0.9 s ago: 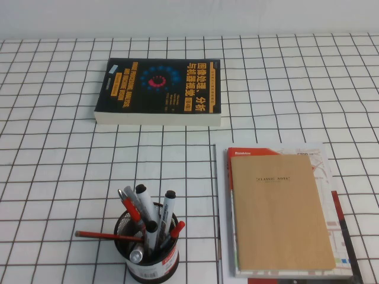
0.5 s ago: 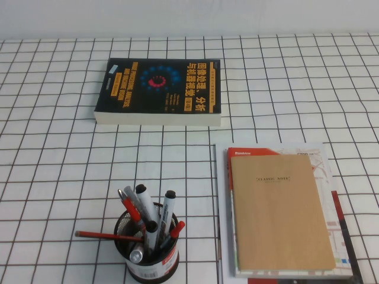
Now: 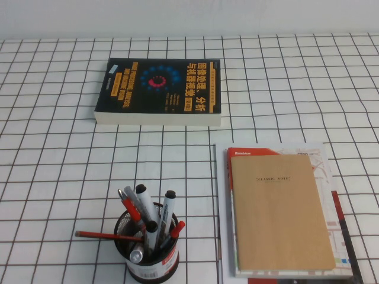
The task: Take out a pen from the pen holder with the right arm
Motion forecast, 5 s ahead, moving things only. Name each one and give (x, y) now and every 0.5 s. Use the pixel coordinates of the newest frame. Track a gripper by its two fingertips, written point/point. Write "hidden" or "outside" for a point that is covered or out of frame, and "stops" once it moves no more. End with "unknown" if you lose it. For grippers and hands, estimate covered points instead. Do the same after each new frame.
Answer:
black mesh pen holder with pens: (147, 243) (147, 243) (147, 243) (147, 243) (147, 243) (147, 243) (147, 243) (147, 243) (147, 244) (145, 249) (142, 253)
black robot gripper: outside outside outside outside (300, 172)/(316, 204) (180, 214)/(170, 234) (112, 226)/(100, 269) (104, 228)/(101, 275) (102, 237)/(100, 254) (105, 213)/(104, 227) (121, 140)/(122, 162)

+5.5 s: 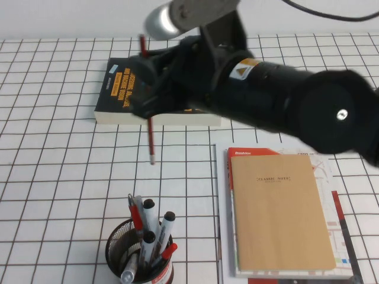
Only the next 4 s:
red pencil with eraser: (147, 100) (201, 189) (190, 197) (187, 197) stops
black robot gripper: (136, 66)/(140, 98) (195, 136)/(200, 141) (183, 156)/(193, 158) (178, 158)/(196, 159) (198, 130)/(217, 139) (304, 173)/(327, 206) (346, 217)/(368, 267) outside outside

